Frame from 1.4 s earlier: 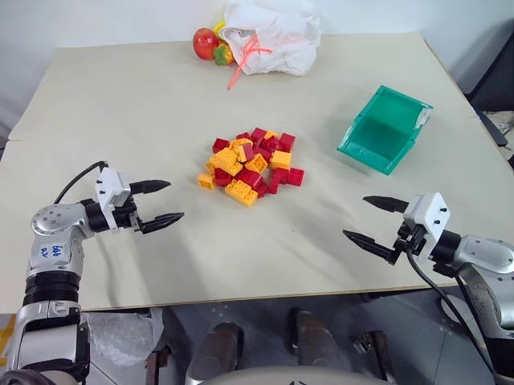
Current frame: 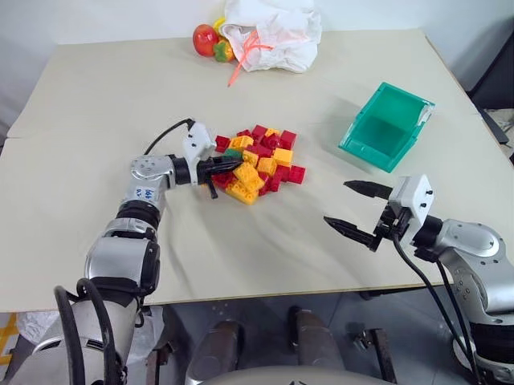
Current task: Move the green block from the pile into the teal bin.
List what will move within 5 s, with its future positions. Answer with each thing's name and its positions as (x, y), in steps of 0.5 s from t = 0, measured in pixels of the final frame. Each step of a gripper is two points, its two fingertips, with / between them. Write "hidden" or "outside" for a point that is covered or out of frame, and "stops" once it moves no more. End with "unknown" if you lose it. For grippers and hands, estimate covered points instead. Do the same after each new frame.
green block: (233, 157) (233, 157) (233, 157) (233, 157) (232, 157) (224, 143) (279, 180) (340, 233) (337, 233) (338, 235) hidden
long yellow block: (247, 176) (267, 191) (266, 192) (266, 192) (263, 194) stops
small red block: (223, 176) (225, 175) (226, 174) (226, 175) (203, 189) (196, 192) (197, 192) hidden (195, 192) stops
left gripper: (243, 160)/(241, 164) (237, 164)/(239, 170) (184, 146)/(197, 163) (215, 138)/(232, 162) (230, 143)/(240, 165) (226, 134)/(233, 147) (275, 156)/(280, 179) (321, 180)/(321, 213) (247, 155)/(248, 188) (221, 166)/(226, 202) (213, 168)/(218, 205)
right gripper: (343, 184)/(323, 217) (351, 180)/(329, 214) (355, 174)/(334, 208) (350, 173)/(328, 205) (353, 179)/(328, 210) (358, 177)/(331, 209) (382, 183)/(352, 213) (408, 197)/(374, 227) (413, 219)/(382, 249) (357, 221)/(333, 236) (342, 212)/(325, 217)

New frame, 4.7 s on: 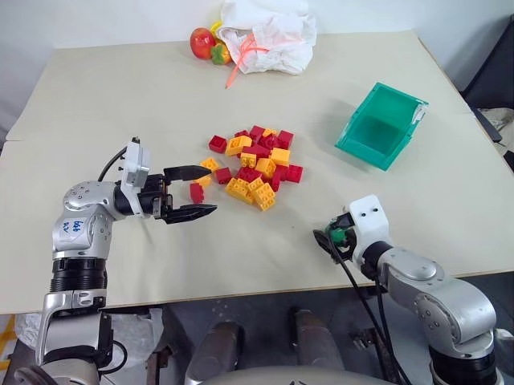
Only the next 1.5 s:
green block: (339, 236) hidden hidden (365, 132)
left gripper: (211, 171)/(217, 207) (219, 162)/(226, 199) (243, 140)/(256, 175) (243, 137)/(257, 171)
right gripper: (335, 222)/(313, 231) (354, 189)/(340, 194) (392, 104)/(377, 115) (388, 79)/(352, 104)

